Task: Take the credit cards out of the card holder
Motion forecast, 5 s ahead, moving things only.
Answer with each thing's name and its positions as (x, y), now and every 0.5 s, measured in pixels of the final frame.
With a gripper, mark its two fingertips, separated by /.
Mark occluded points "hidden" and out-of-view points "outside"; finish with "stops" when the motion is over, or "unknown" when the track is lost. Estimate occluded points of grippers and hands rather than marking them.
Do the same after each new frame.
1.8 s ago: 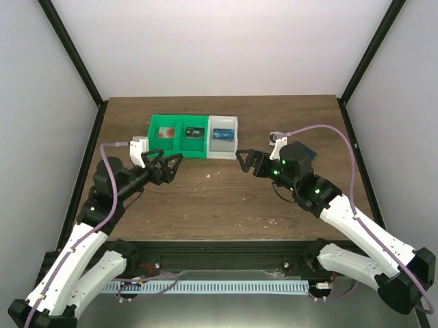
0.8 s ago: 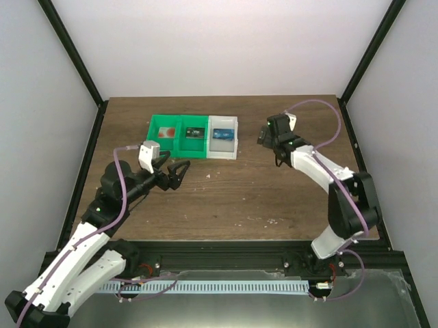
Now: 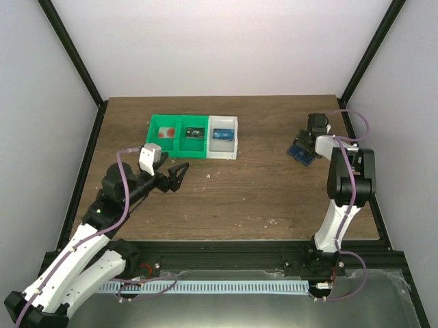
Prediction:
blue card holder: (302, 153) (299, 152) (289, 161) (270, 168) (249, 171) (249, 170) (247, 171) (237, 182) (231, 192) stops
robot's left gripper: (169, 152)/(189, 163) (169, 152)/(189, 163) (168, 151)/(188, 162) (168, 152)/(189, 162) (169, 152)/(190, 162) (170, 153)/(191, 162) (169, 152)/(190, 162) (178, 159)/(196, 166) (202, 176)/(211, 178) (211, 188)/(215, 188) (218, 195)/(221, 195)
robot's right gripper: (301, 139)/(317, 148) (298, 141)/(313, 149) (290, 150)/(304, 157) (269, 162)/(282, 168) (245, 181)/(257, 183) (257, 171)/(268, 177) (255, 164)/(259, 166) (246, 175)/(250, 175) (236, 186)/(242, 186) (238, 193)/(244, 196) (238, 195)/(244, 198)

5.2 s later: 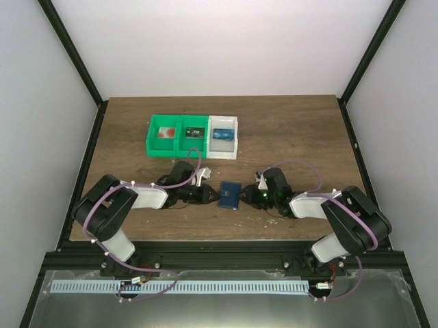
robot's left gripper: (219, 196)/(221, 196) (221, 200)/(222, 200) (220, 199)/(222, 199) (222, 187)/(228, 187) (221, 193)/(227, 193) (223, 193)/(226, 194) (221, 191)/(221, 191) (222, 192)/(222, 192) (225, 189)/(225, 189) stops
robot's right gripper: (237, 194)/(242, 197) (235, 193)/(239, 195) (236, 192)/(236, 192) (233, 192)/(233, 192) (233, 192)/(233, 192) (233, 193)/(234, 193) (236, 193)/(236, 193) (239, 193)/(246, 194) stops

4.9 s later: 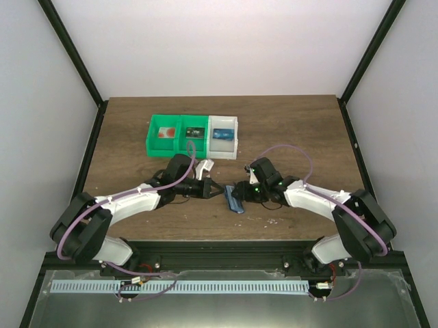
robot's right gripper: (233, 193)/(243, 194) (241, 194)/(251, 194) (244, 186)/(253, 186) (227, 191)/(235, 192) (228, 196)/(235, 197) (232, 197)/(239, 197) (239, 196)/(244, 196) (244, 192)/(247, 192) (233, 194)/(240, 194) (228, 199)/(237, 199) (231, 200)/(238, 200)

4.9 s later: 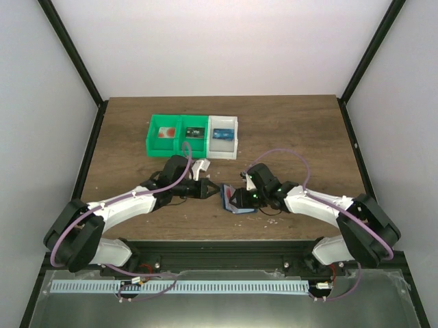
robot's left gripper: (221, 188)/(221, 188) (221, 188)/(221, 188) (218, 189)/(218, 189) (210, 190)/(210, 190) (209, 188)/(216, 188) (222, 194)/(226, 194) (224, 199)/(228, 198) (226, 198)/(229, 197) (229, 196)/(231, 195) stops
robot's right gripper: (230, 200)/(238, 200) (236, 199)/(242, 199) (242, 195)/(249, 195) (236, 192)/(242, 192) (232, 196)/(237, 196) (238, 198)/(242, 198) (241, 199)/(245, 199) (243, 201)/(245, 201) stops

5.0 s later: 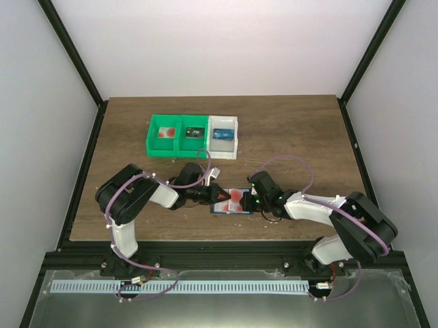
red and white credit card: (236, 200) (235, 200) (221, 195) (220, 199) (221, 209) (225, 218) (225, 212) (222, 191) (229, 165) (230, 161) (223, 157)
robot's left gripper: (231, 196)/(232, 196) (231, 196)/(231, 196) (216, 191)/(216, 191) (216, 193)/(216, 193) (217, 204)/(217, 204) (221, 213)/(221, 213) (219, 199)/(219, 201) (213, 177)/(216, 177) (212, 173)/(216, 170) (220, 169)/(221, 167) (218, 164)/(218, 164)
robot's right gripper: (241, 202)/(242, 202) (241, 201)/(242, 202) (241, 201)/(243, 201) (235, 191)/(240, 190) (228, 195)/(235, 191) (226, 207)/(228, 204) (226, 207)/(226, 207) (228, 180)/(228, 180) (240, 157)/(240, 157) (242, 155)/(242, 155) (241, 158)/(242, 161)

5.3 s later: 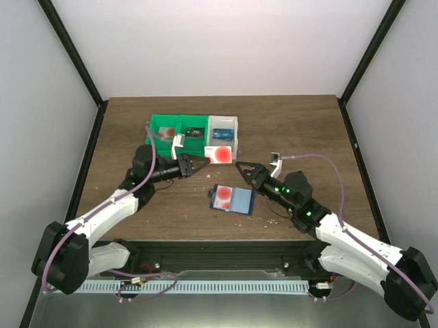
red and white credit card: (218, 154) (186, 138) (167, 127) (160, 123) (161, 127) (163, 127) (164, 127) stops
robot's left gripper: (210, 159)/(210, 159) (179, 142)/(179, 142) (157, 130)/(157, 130) (156, 123)/(156, 123) (157, 126)/(157, 126) (159, 126)/(159, 126) (162, 126)/(162, 126) (162, 126)/(164, 125) (160, 125)/(163, 124) (161, 122)/(165, 120) (160, 121)/(166, 119)
robot's right gripper: (238, 163)/(244, 170) (238, 176)/(250, 178) (234, 177)/(246, 173) (233, 177)/(245, 173) (230, 176)/(243, 174) (228, 172)/(241, 172) (229, 170)/(242, 169) (231, 168)/(244, 167) (232, 168)/(246, 166) (234, 167)/(247, 166) (237, 166)/(250, 164)

